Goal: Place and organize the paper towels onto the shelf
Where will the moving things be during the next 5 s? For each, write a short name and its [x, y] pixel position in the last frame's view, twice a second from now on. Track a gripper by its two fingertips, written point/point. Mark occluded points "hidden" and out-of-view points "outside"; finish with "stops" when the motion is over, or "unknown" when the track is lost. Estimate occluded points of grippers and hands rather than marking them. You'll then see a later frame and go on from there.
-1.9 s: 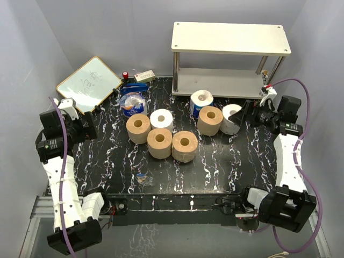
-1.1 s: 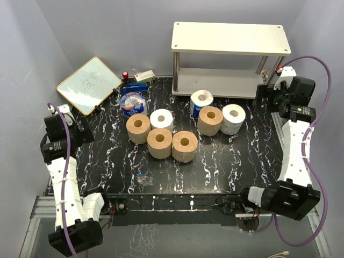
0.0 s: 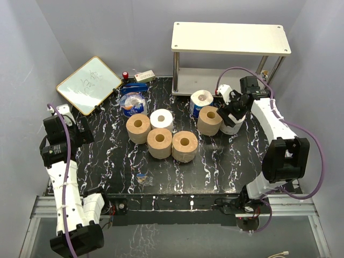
white paper roll with dots: [232, 119] [232, 119] [233, 120] [242, 85] [257, 58] [263, 47] [269, 36] [271, 33] [271, 30] [266, 25] [264, 24]
robot's right gripper: [225, 124]/[235, 112] [226, 124]/[232, 116] [227, 123]/[231, 118] [236, 90]/[239, 87] [252, 58]/[257, 56] [266, 37]/[272, 36] [268, 31]/[273, 30] [266, 33]/[274, 31] [261, 27]/[283, 23] [255, 14]/[280, 8] [227, 97]/[242, 82]

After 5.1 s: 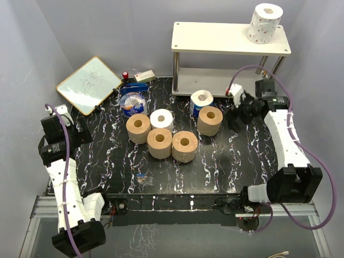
brown paper roll: [210, 121] [210, 121] [210, 121] [210, 122] [216, 119] [240, 105] [249, 91] [250, 88] [252, 82] stops
robot's right gripper: [227, 126]/[239, 112] [207, 134]/[212, 119] [207, 127]/[212, 116] [208, 124]/[210, 120] [209, 124]/[211, 120] [251, 103]/[254, 100] [246, 94]/[248, 90] [247, 92]/[250, 88] [252, 84]/[255, 81] [249, 83]/[265, 69] [218, 115]/[227, 97]

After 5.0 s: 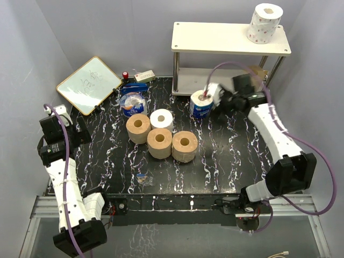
brown paper roll: [184, 147] [184, 147] [184, 147] [184, 147] [201, 126] [217, 106] [228, 90] [228, 85] [231, 81] stops
robot's right gripper: [214, 120]/[222, 102] [189, 150]/[186, 132] [185, 155]/[182, 139] [185, 152]/[184, 143] [185, 151]/[185, 148] [198, 127]/[199, 124] [227, 96]/[228, 93] [224, 89]/[225, 86] [229, 84]/[230, 82] [229, 83]/[234, 76] [205, 106]/[212, 90]

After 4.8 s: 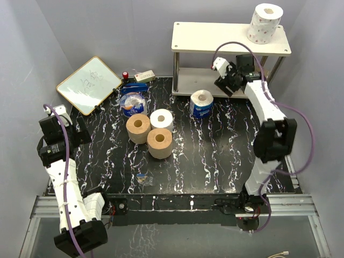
brown paper roll: [160, 144] [160, 144] [160, 144] [160, 144] [160, 144] [161, 143] [176, 129] [208, 97] [226, 89] [222, 96] [208, 89]
paper roll in blue wrapper: [201, 104] [201, 104] [201, 104] [201, 104] [201, 104] [201, 104] [201, 104] [201, 104] [201, 104] [199, 104] [187, 103]
plain white paper roll: [162, 123] [162, 123] [162, 123] [162, 123] [162, 123] [162, 123] [163, 119] [165, 113] [166, 110] stops
robot's right gripper: [224, 90]/[233, 79] [184, 138]/[186, 121] [162, 152]/[160, 135] [160, 154]/[158, 139] [160, 152]/[158, 140] [160, 148]/[159, 143] [169, 133]/[169, 127] [208, 89]/[211, 84] [225, 93]/[227, 88] [219, 99]/[221, 94] [204, 90]/[206, 86]

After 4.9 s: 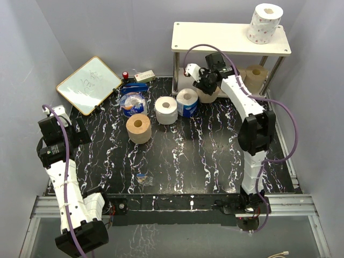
brown paper roll: [207, 90] [210, 83] stops
paper roll in blue wrapper: [187, 103] [186, 103] [185, 103] [185, 103] [185, 103] [185, 103] [185, 103] [186, 103] [189, 103] [197, 81] [223, 54]
robot's right gripper: [205, 92]/[207, 87] [209, 82]/[211, 77] [208, 81]/[213, 73] [200, 101]/[209, 83] [190, 122]/[193, 103] [182, 111]/[184, 94] [186, 106]/[188, 93] [185, 106]/[187, 98] [185, 105]/[187, 99] [191, 87]/[193, 81] [219, 67]/[223, 60]

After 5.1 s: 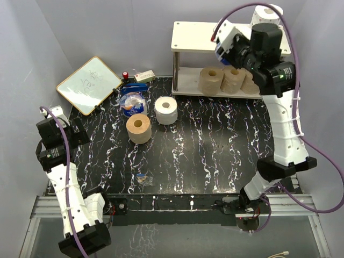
paper roll in blue wrapper: [232, 47] [236, 39] [239, 31] [240, 26] stops
robot's right gripper: [228, 53]/[234, 45] [225, 41]/[231, 35] [235, 31]/[241, 26] [241, 26]/[257, 16] [219, 35]/[241, 16] [178, 115]/[182, 96] [165, 113]/[169, 95] [161, 113]/[164, 98] [163, 115]/[166, 101] [163, 110]/[165, 105] [166, 109]/[167, 104]

